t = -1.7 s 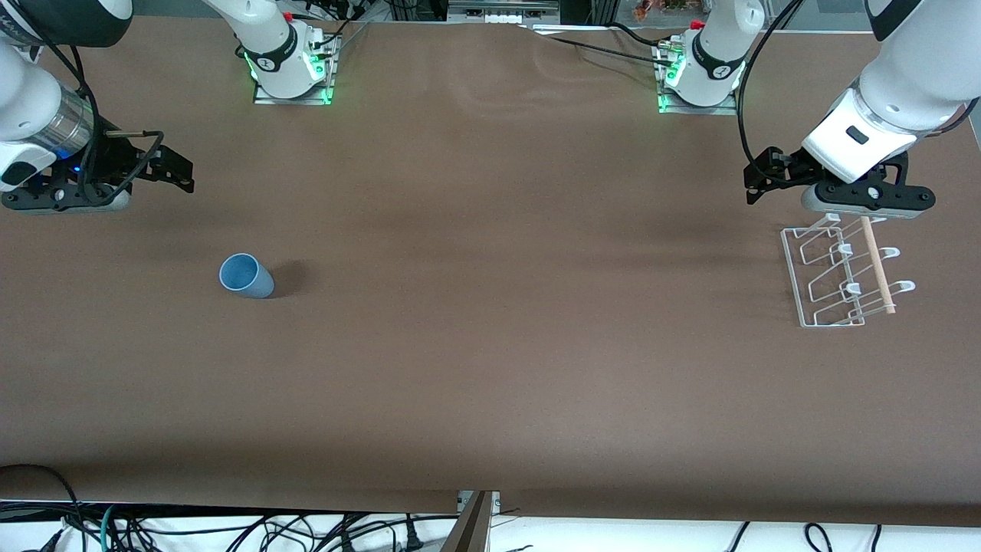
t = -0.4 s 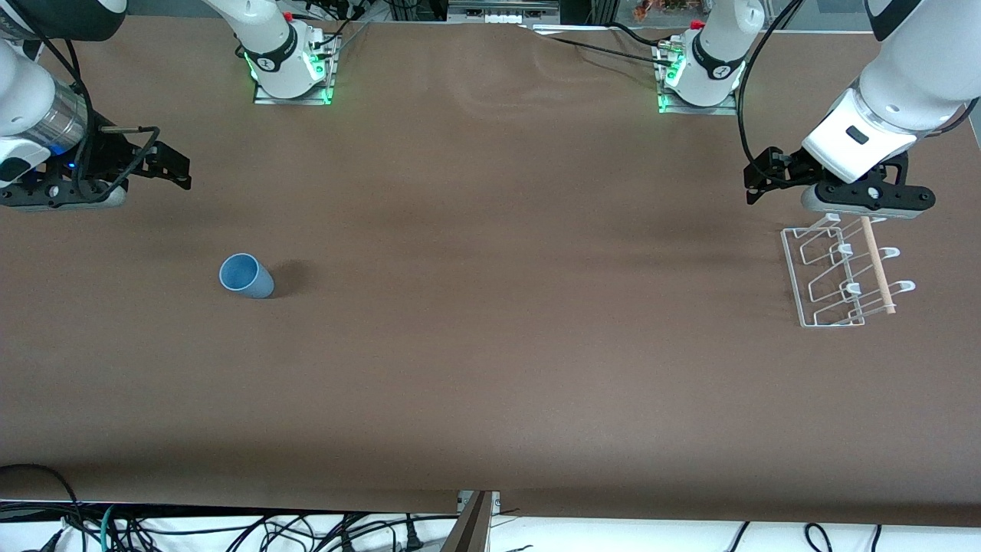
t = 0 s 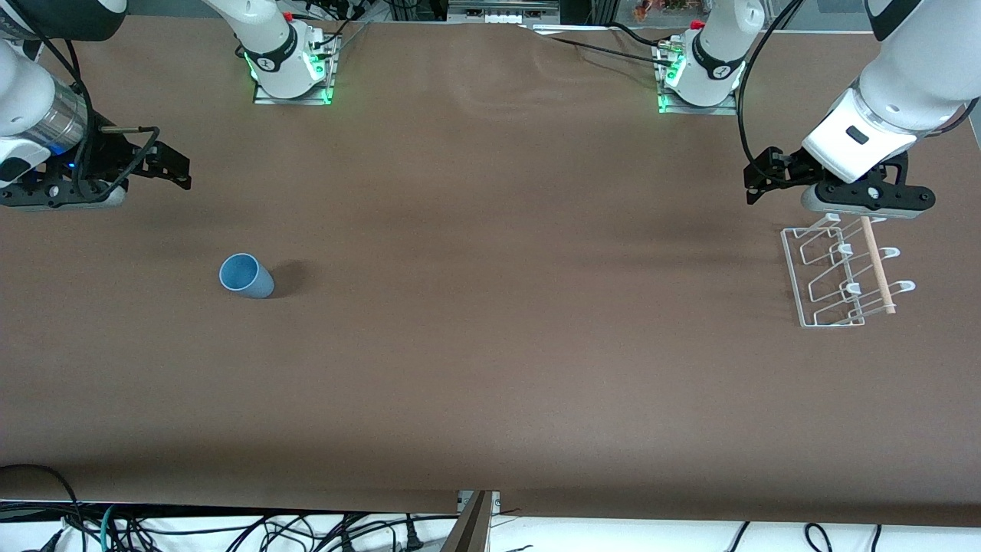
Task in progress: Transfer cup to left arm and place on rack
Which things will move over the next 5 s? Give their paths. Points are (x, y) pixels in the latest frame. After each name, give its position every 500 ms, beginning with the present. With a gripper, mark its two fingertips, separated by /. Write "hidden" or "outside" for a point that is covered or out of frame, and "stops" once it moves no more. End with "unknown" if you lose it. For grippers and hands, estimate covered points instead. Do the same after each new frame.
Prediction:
blue cup: (247, 276) (247, 276) (247, 276) (247, 276) (247, 276) (247, 276) (247, 276) (247, 276) (247, 276) (251, 276) (322, 275)
robot's right gripper: (129, 187)/(186, 185) (129, 187)/(186, 185) (129, 187)/(186, 185) (136, 195)/(191, 193) (152, 226)/(204, 220) (170, 271)/(215, 265) (189, 278)/(231, 272) (203, 279)/(242, 272) (226, 276)/(235, 274) (230, 277)/(232, 276) (292, 274)/(294, 274)

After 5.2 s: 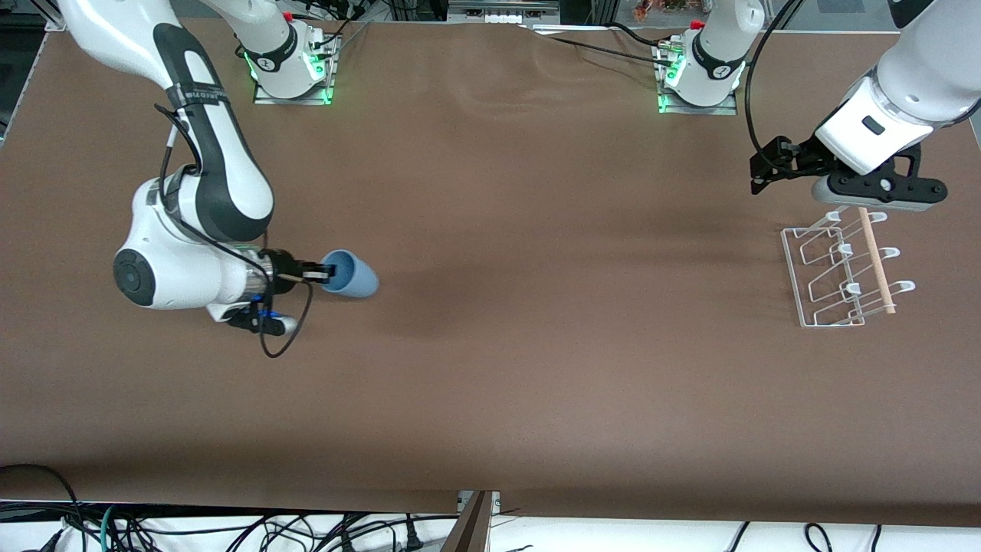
blue cup: (350, 274) (450, 252) (528, 223) (555, 217) (556, 221) (558, 222) (555, 222) (559, 219) (618, 231) (723, 256) hidden
robot's left gripper: (756, 189)/(816, 194) (713, 200)/(763, 219) (663, 210)/(695, 249) (614, 210)/(624, 264) (588, 208)/(588, 262) (558, 197)/(556, 248) (555, 207)/(554, 249) (558, 204)/(556, 246) (609, 213)/(607, 253) (731, 239)/(731, 278) (835, 235)/(840, 275)
robot's right gripper: (327, 270)/(329, 270) (441, 239)/(443, 240) (511, 213)/(513, 214) (536, 206)/(538, 207) (536, 211)/(538, 212) (539, 211)/(541, 212) (537, 213)/(540, 215) (436, 263)/(452, 285) (288, 288)/(309, 317) (178, 286)/(212, 310) (138, 259)/(183, 274)

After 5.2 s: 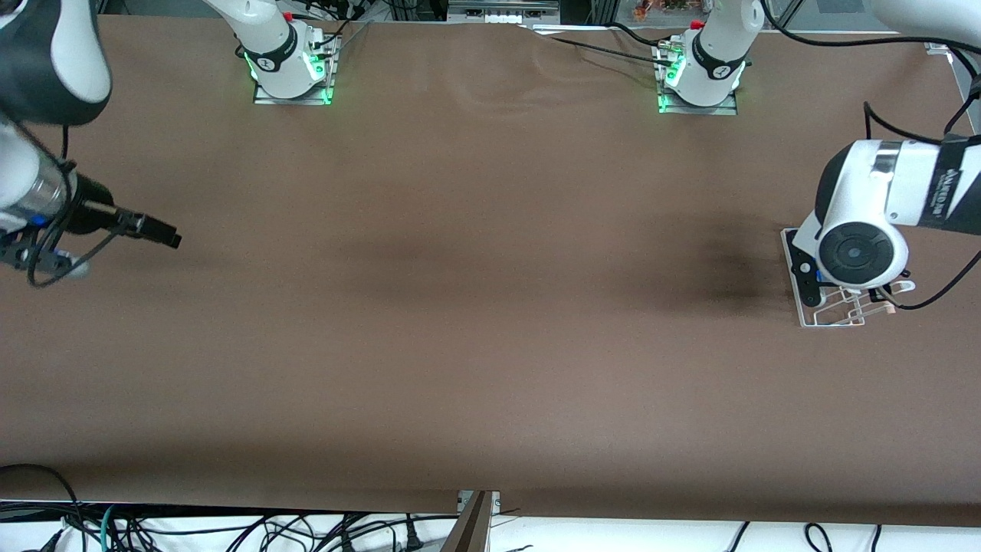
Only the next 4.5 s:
robot's left gripper: (866, 237)/(877, 276) (862, 215)/(890, 246) (861, 214)/(892, 241) (860, 214)/(889, 242) (855, 217)/(884, 244) (847, 216)/(883, 249) (828, 213)/(874, 241) (801, 225)/(853, 250) (786, 223)/(842, 247) (788, 234)/(851, 248)
robot's right gripper: (127, 232)/(175, 244) (145, 197)/(197, 203) (134, 203)/(188, 208) (122, 208)/(178, 212) stops

